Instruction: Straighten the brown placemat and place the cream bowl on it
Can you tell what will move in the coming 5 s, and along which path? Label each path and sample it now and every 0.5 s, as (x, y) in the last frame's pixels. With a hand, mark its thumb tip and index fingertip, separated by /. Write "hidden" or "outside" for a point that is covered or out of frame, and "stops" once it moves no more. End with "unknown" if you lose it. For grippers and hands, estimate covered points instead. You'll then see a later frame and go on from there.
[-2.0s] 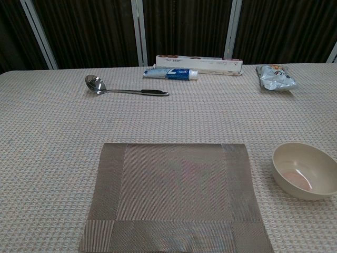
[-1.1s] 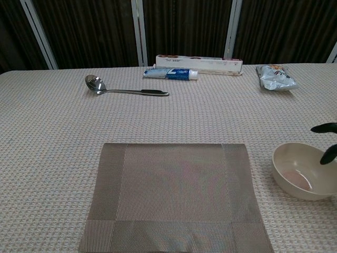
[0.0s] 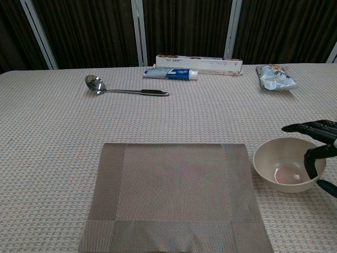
cream bowl: (289, 164) (292, 98) (285, 83) (283, 99) (289, 107) stops
left robot hand: outside outside outside outside outside (15, 216)/(58, 176) (50, 238)/(76, 216) (62, 244)/(81, 230) (71, 244)/(88, 232) (78, 245)/(95, 233) (82, 245)/(99, 233)
right robot hand: (319, 182)/(313, 178) (318, 105)/(315, 99) (303, 86)/(300, 80) (305, 98)/(298, 83) (330, 102)/(315, 41) outside outside outside outside outside outside

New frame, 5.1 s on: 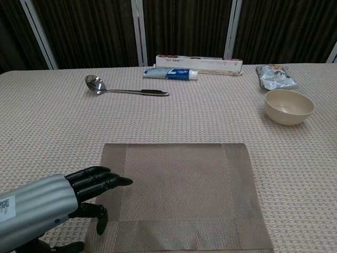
brown placemat: (176, 198) (178, 197) (180, 196) (180, 196) (178, 196) (177, 181) (172, 163) (165, 163) (159, 171) stops
left robot hand: (83, 245)/(100, 233) (91, 245)/(106, 235) (101, 242)/(115, 236) (108, 232)/(117, 233) (124, 181)/(129, 182) (132, 103)/(136, 100) (107, 74)/(110, 68) (74, 86)/(80, 61) (45, 101)/(55, 43) outside outside
right robot hand: outside outside outside outside outside outside outside outside outside (325, 202)/(259, 135) (284, 241)/(214, 183)

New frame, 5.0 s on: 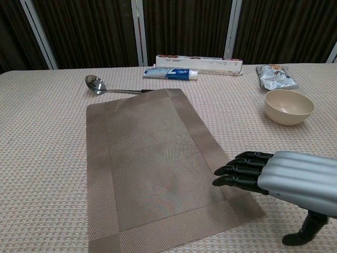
brown placemat: (159, 171) (159, 171) (159, 171) (157, 170) (156, 166) (155, 164) (155, 163) (151, 161) (175, 177) (228, 184) (244, 160)
right robot hand: (284, 241)/(214, 183) (270, 226)/(208, 172) (260, 220)/(201, 167) (243, 216)/(190, 162) (244, 208)/(195, 166) (250, 202)/(202, 168) (250, 196)/(208, 166) (236, 185)/(208, 171) (260, 187)/(259, 195) (312, 156)/(306, 153) (296, 101)/(288, 99)

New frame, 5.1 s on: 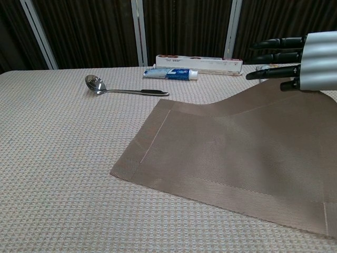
brown placemat: (245, 154) (242, 150) (243, 152) (243, 152) (244, 152) (244, 152) (240, 152) (225, 158) (173, 182) (152, 191) (152, 192)
left robot hand: outside outside (72, 156)/(103, 118) (95, 170)/(126, 134) (119, 178)/(150, 146) (129, 169)/(153, 149) (129, 166)/(145, 155) (114, 177)/(124, 168) (52, 213)/(66, 202) (19, 223)/(46, 197) (3, 203)/(67, 124)

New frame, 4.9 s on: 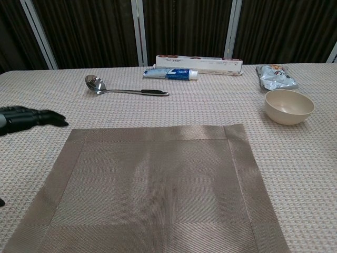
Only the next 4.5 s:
cream bowl: (289, 107) (289, 107) (289, 107) (289, 107) (288, 97) (277, 86) (221, 93) (169, 133) (159, 155) (166, 168)
right robot hand: outside (325, 120)/(306, 59) (301, 121)/(283, 82) (300, 123)/(292, 106) (300, 110)/(298, 97) (290, 99)/(288, 83) (244, 106)/(237, 91) (196, 143)/(187, 133) (186, 165)/(177, 157) (226, 161)/(178, 113)

